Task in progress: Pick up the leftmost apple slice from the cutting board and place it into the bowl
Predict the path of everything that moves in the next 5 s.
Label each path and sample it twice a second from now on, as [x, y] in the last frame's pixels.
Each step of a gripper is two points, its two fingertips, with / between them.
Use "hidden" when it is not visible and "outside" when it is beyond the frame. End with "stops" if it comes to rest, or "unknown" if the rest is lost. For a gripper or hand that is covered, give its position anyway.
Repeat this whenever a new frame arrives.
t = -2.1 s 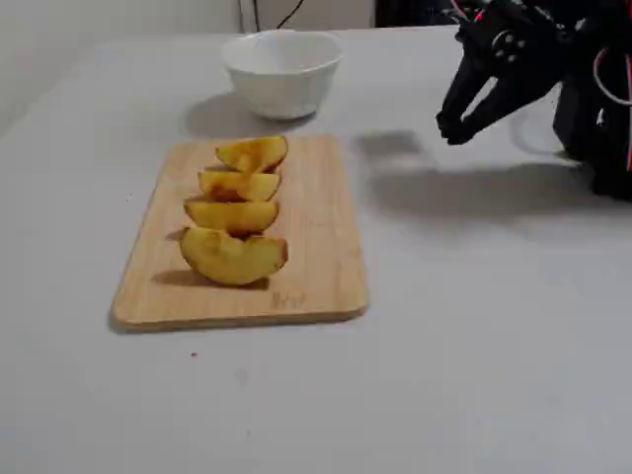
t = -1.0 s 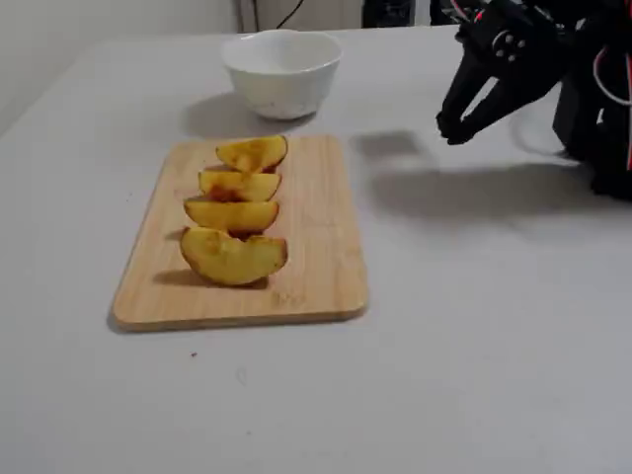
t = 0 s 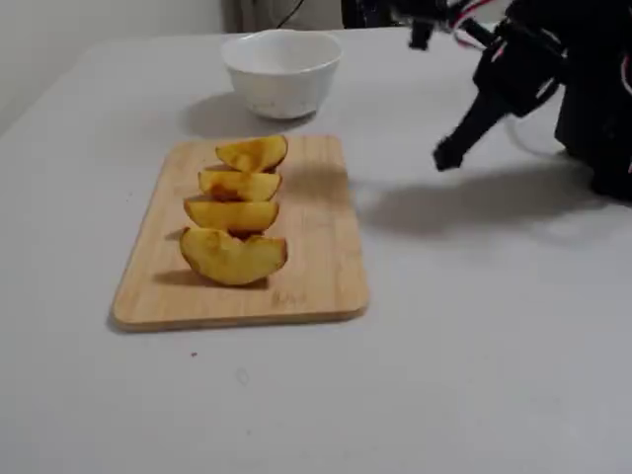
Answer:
yellow apple slice: [234, 257] [234, 257] [233, 254] [228, 243] [213, 173] [237, 137] [261, 102] [280, 73] hidden hidden hidden
black robot gripper: [438, 166]/[445, 168] [349, 211]/[360, 209] [273, 250]/[287, 243] [249, 265]/[268, 247] [209, 190]/[251, 180] [225, 129]/[261, 132] [241, 69]/[271, 84] [259, 26]/[280, 47] [278, 47]/[284, 54] outside outside

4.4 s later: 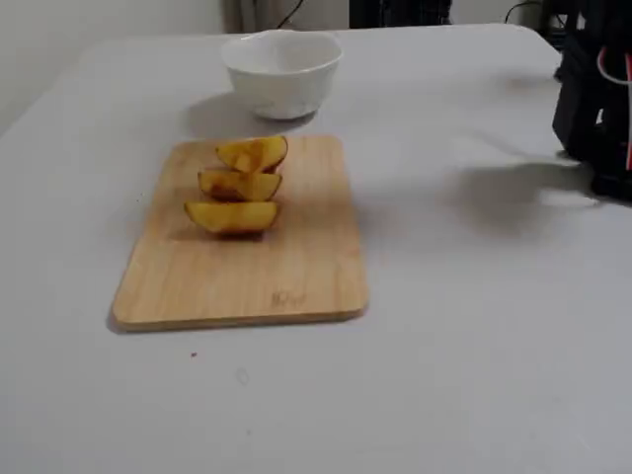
black robot gripper: outside outside [421, 70]/[424, 80] [449, 146]/[455, 152] [452, 173]/[459, 178] [440, 157]/[447, 164] stops

